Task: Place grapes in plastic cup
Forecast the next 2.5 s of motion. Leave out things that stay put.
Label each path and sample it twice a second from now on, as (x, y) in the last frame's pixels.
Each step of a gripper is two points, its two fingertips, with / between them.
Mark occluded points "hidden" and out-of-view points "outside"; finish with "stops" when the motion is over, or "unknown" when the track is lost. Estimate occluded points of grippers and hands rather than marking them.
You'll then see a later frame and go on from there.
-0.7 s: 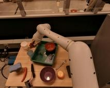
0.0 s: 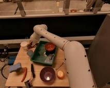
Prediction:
bunch of dark red grapes: (31, 46) (29, 48) (28, 50) (27, 52) (26, 52) (28, 52)
robot's right gripper: (30, 45)/(30, 45) (28, 47)/(28, 46) (29, 49)/(28, 49) (28, 53)/(24, 51) (31, 53)/(20, 50) (33, 52)/(22, 48)

